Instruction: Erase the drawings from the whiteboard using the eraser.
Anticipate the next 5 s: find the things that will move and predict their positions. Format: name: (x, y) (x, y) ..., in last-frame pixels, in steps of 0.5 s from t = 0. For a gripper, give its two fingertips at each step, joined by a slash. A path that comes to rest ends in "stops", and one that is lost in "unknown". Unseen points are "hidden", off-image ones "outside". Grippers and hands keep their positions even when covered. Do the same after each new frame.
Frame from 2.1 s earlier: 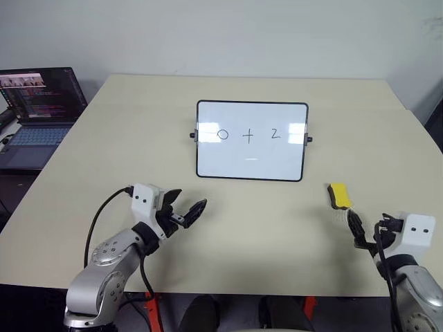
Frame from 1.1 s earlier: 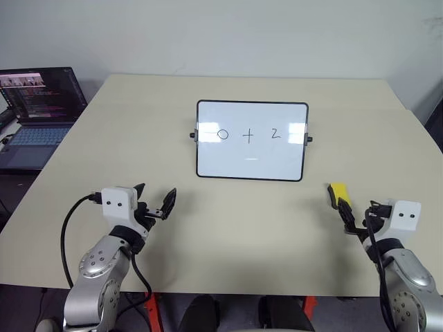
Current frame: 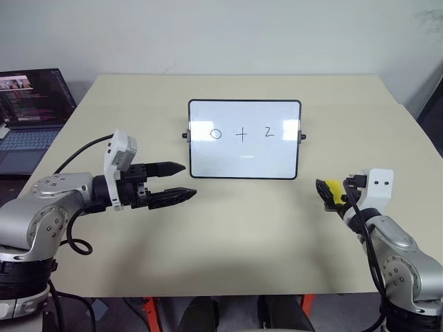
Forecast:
yellow and black eraser: (334, 193) (334, 193) (334, 193) (334, 193) (334, 193) (334, 193) (334, 193) (334, 193) (334, 193) (335, 193) (338, 184)
left gripper: (186, 167)/(197, 191) (180, 158)/(192, 184) (175, 153)/(186, 180) (169, 147)/(180, 175) (164, 140)/(176, 168) (165, 139)/(177, 167) (166, 138)/(179, 166) stops
right gripper: (317, 179)/(350, 177) (318, 181)/(350, 178) (319, 181)/(351, 179) (321, 182)/(351, 179) (321, 183)/(352, 180) (322, 183)/(351, 179) (319, 184)/(348, 178) (320, 185)/(350, 179) (321, 186)/(349, 180) (323, 186)/(348, 181) (329, 181)/(344, 177)

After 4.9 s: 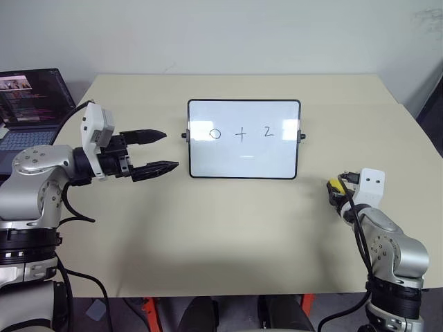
yellow and black eraser: (339, 192) (336, 155) (302, 116) (275, 111) (276, 109) (273, 119) (267, 133) (267, 115) (264, 107) (257, 124) (266, 135)
left gripper: (167, 135)/(179, 163) (167, 135)/(179, 163) (167, 134)/(180, 163) (163, 137)/(176, 165) (161, 136)/(174, 165) (160, 136)/(174, 165) stops
right gripper: (330, 188)/(345, 184) (325, 153)/(342, 149) (291, 115)/(307, 110) (264, 111)/(280, 107) (266, 110)/(282, 104) (264, 120)/(278, 114) (258, 136)/(271, 128) (258, 117)/(272, 110) (255, 109)/(270, 102) (249, 127)/(262, 118) (258, 138)/(271, 129)

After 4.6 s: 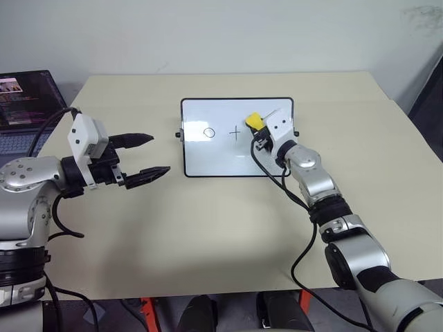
yellow and black eraser: (257, 124) (268, 137) (278, 149) (274, 139) (266, 125) (272, 135) (277, 145) (266, 135) (259, 130) (241, 126) (231, 131)
right gripper: (249, 127)/(262, 118) (260, 140)/(273, 132) (270, 151)/(282, 143) (266, 142)/(278, 134) (258, 128)/(270, 119) (264, 137)/(276, 129) (268, 147)/(281, 140) (253, 133)/(270, 130) (247, 129)/(263, 125) (231, 127)/(246, 121) (222, 134)/(235, 125)

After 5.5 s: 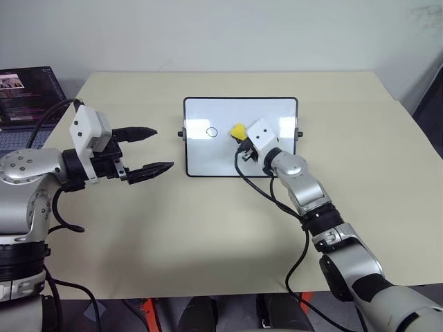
yellow and black eraser: (242, 135) (267, 151) (239, 127) (227, 129) (230, 139) (234, 139) (246, 145) (250, 147) (245, 138) (244, 136) (227, 125)
right gripper: (234, 138)/(246, 129) (259, 154)/(271, 145) (227, 126)/(243, 122) (216, 130)/(230, 123) (222, 143)/(233, 134) (226, 143)/(238, 134) (238, 149)/(250, 140) (240, 149)/(253, 141) (232, 137)/(248, 132) (232, 135)/(247, 131) (216, 127)/(231, 120)

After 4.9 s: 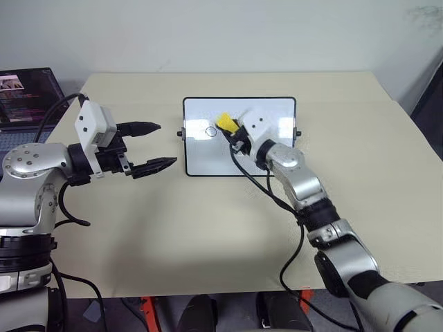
yellow and black eraser: (228, 124) (222, 129) (217, 134) (221, 134) (234, 128) (224, 127) (208, 120) (215, 126) (235, 139) (230, 131) (210, 123)
left gripper: (161, 126)/(177, 158) (159, 129)/(177, 161) (158, 131)/(177, 164) (163, 130)/(181, 162) (168, 129)/(185, 161) (169, 130)/(186, 162) (168, 131)/(185, 163) (163, 132)/(181, 163) (165, 128)/(183, 159) (171, 127)/(188, 159) (164, 133)/(182, 164)
right gripper: (217, 126)/(232, 119) (213, 132)/(226, 124) (209, 139)/(220, 129) (215, 139)/(225, 129) (227, 133)/(238, 123) (217, 132)/(229, 122) (202, 125)/(213, 115) (209, 131)/(220, 120) (228, 143)/(239, 134) (222, 135)/(233, 126) (204, 128)/(214, 118)

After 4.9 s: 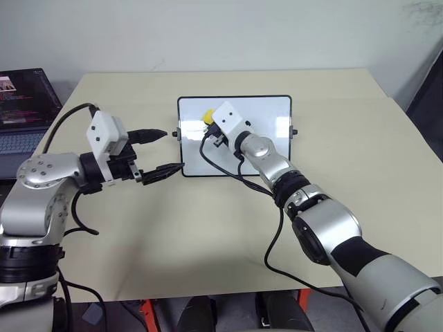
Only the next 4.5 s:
yellow and black eraser: (213, 120) (202, 133) (207, 148) (260, 142) (300, 171) (332, 192) (331, 192) stops
left gripper: (167, 133)/(185, 163) (152, 134)/(173, 166) (159, 129)/(179, 161) (181, 140)/(198, 171) (194, 144)/(209, 174) (204, 147)/(218, 177) (203, 147)/(217, 178) (192, 166)/(212, 192) (144, 193)/(176, 201) (124, 214)/(161, 212)
right gripper: (206, 125)/(217, 115) (196, 139)/(206, 129) (201, 153)/(210, 142) (248, 144)/(262, 137) (289, 170)/(305, 166) (322, 190)/(338, 187) (316, 188)/(344, 181) (336, 184)/(366, 179) (346, 206)/(378, 210) (336, 220)/(366, 227)

